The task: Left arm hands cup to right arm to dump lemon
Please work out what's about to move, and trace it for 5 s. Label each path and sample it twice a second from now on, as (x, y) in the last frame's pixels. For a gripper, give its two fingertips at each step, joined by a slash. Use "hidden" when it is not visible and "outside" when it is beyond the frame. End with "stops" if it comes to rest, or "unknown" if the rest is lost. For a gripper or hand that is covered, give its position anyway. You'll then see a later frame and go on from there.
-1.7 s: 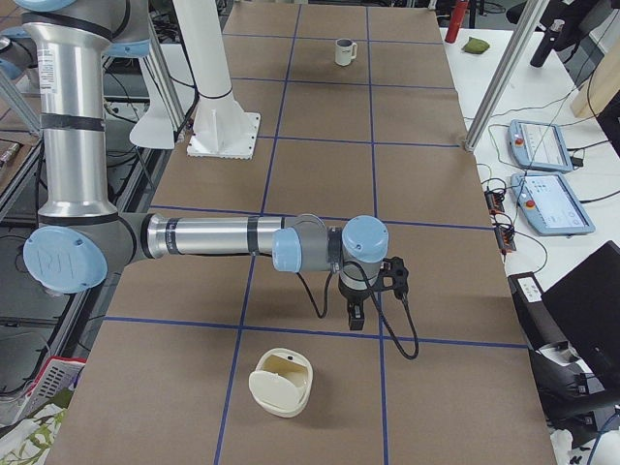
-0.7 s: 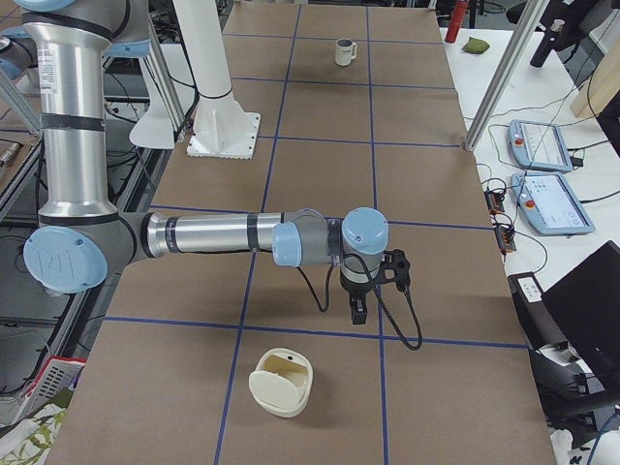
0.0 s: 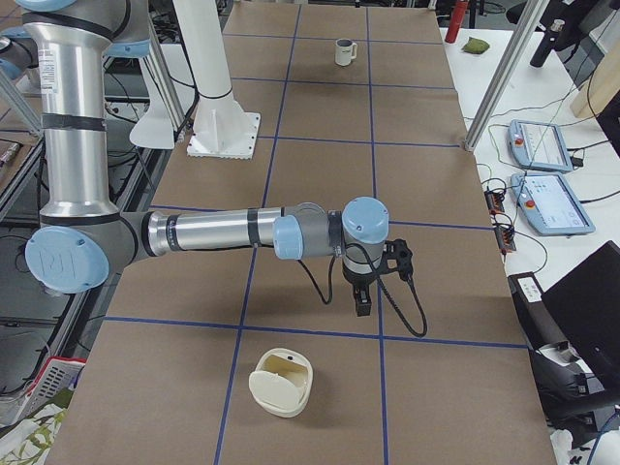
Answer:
white mug: (344, 52) (344, 52) (344, 52) (344, 52) (345, 53) (347, 53) (365, 46) (378, 48) (384, 61) (386, 74) (386, 88)
robot's left gripper: (356, 0)/(354, 8) (348, 21)/(349, 28) (342, 31)/(343, 40) (340, 36)/(340, 45) (339, 43)/(339, 48) (342, 46)/(342, 46) (360, 36)/(360, 37) (377, 35)/(377, 35) (378, 52)/(379, 52) (380, 68)/(381, 69) (378, 83)/(379, 84)
robot's right gripper: (355, 276)/(360, 310) (354, 279)/(361, 312) (356, 277)/(364, 310) (356, 276)/(364, 309) (356, 275)/(365, 308) (361, 267)/(371, 299) (382, 233)/(397, 261) (393, 190)/(409, 211) (383, 148)/(397, 165) (365, 120)/(382, 137) (351, 115)/(367, 128)

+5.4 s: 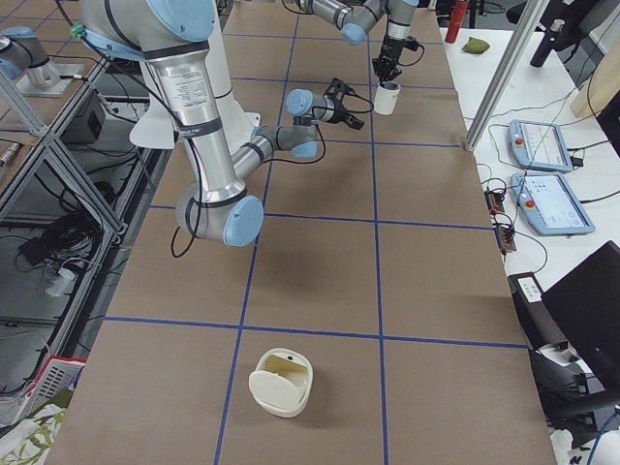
white mug: (387, 98) (375, 106) (366, 111) (362, 112) (359, 112) (356, 112) (356, 112) (375, 129) (397, 149) (420, 170) (390, 220)
robot's left gripper: (376, 91)/(377, 91) (367, 97)/(368, 98) (357, 104)/(358, 104) (352, 105)/(353, 106) (350, 105)/(350, 105) (349, 104)/(349, 104) (348, 103)/(350, 105) (348, 92)/(361, 100) (368, 72)/(383, 78) (373, 70)/(388, 76) (376, 67)/(392, 73)
robot's right gripper: (346, 112)/(362, 124) (346, 113)/(362, 125) (346, 113)/(362, 125) (346, 113)/(362, 125) (346, 113)/(363, 125) (347, 113)/(363, 125) (347, 113)/(362, 124) (348, 115)/(361, 127) (370, 132)/(383, 144) (413, 178)/(424, 193) (390, 223)/(398, 244)

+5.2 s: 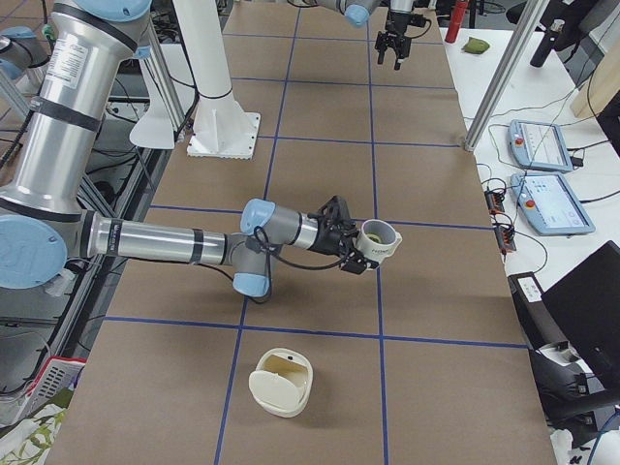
white mug: (377, 242) (343, 275) (311, 307) (306, 308) (301, 308) (295, 314) (291, 321) (289, 319) (288, 317) (285, 319) (281, 325)
yellow-green lemon: (374, 241) (341, 276) (308, 309) hidden hidden hidden hidden hidden hidden hidden hidden
robot's left gripper: (378, 65)/(393, 71) (382, 62)/(396, 67) (382, 61)/(397, 66) (384, 60)/(398, 64) (386, 56)/(401, 60) (388, 53)/(403, 56) stops
robot's right gripper: (372, 239)/(379, 264) (335, 284)/(337, 316) (313, 290)/(314, 323) (306, 284)/(305, 315) (303, 286)/(299, 312) (302, 295)/(295, 314) (300, 306)/(292, 318) (303, 301)/(295, 306) (298, 302)/(292, 301) (292, 312)/(287, 307) (288, 322)/(283, 314)

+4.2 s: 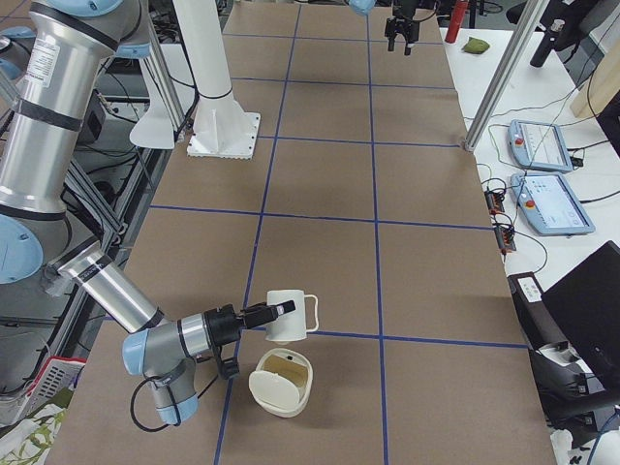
white mug: (288, 316) (283, 322) (279, 328) (278, 326) (278, 322) (275, 319) (273, 316) (284, 312) (299, 308) (328, 292) (398, 248)
robot's right gripper: (295, 305)/(289, 302) (289, 319)/(284, 312) (288, 323)/(283, 313) (285, 320)/(281, 310) (286, 311)/(282, 308) (283, 303)/(282, 312) (275, 294)/(278, 316) (270, 298)/(274, 329) (284, 297)/(289, 331) (355, 261)/(360, 297) (435, 220)/(447, 252)

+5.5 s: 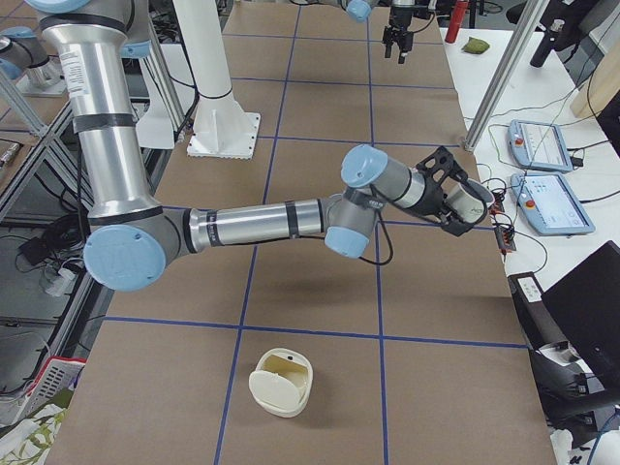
white mug: (468, 203) (435, 172) (403, 140) (384, 122) (382, 120) stops
robot's left gripper: (386, 58)/(398, 63) (385, 58)/(397, 63) (382, 62)/(394, 67) (373, 72)/(383, 77) (365, 81)/(374, 85) (367, 89)/(373, 92) (369, 93)/(375, 96) (372, 98)/(377, 100) (371, 104)/(375, 106) stops
robot's right gripper: (453, 194)/(470, 211) (424, 168)/(439, 175) (393, 138)/(404, 143) (378, 125)/(387, 129) stops

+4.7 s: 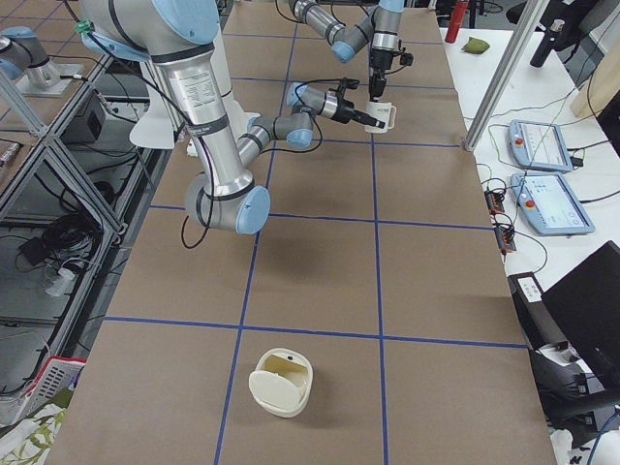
white mug: (379, 116) (379, 116) (379, 116) (379, 116) (382, 114) (406, 95) (431, 68) (439, 48) (420, 38) (382, 35) (359, 41)
robot's left gripper: (369, 107)/(372, 109) (371, 108)/(372, 109) (373, 109)/(374, 110) (374, 109)/(374, 109) (379, 105)/(379, 105) (401, 87)/(401, 87) (424, 62)/(424, 62) (435, 38)/(435, 38) (416, 28)/(416, 29) (378, 26)/(378, 27) (352, 28)/(352, 28)
robot's right gripper: (375, 123)/(384, 126) (375, 123)/(384, 126) (375, 123)/(384, 126) (374, 123)/(384, 127) (373, 125)/(383, 129) (373, 125)/(383, 129) (384, 129)/(396, 134) (414, 158)/(430, 168) (419, 185)/(438, 202) (402, 197)/(418, 219) (378, 206)/(393, 230)

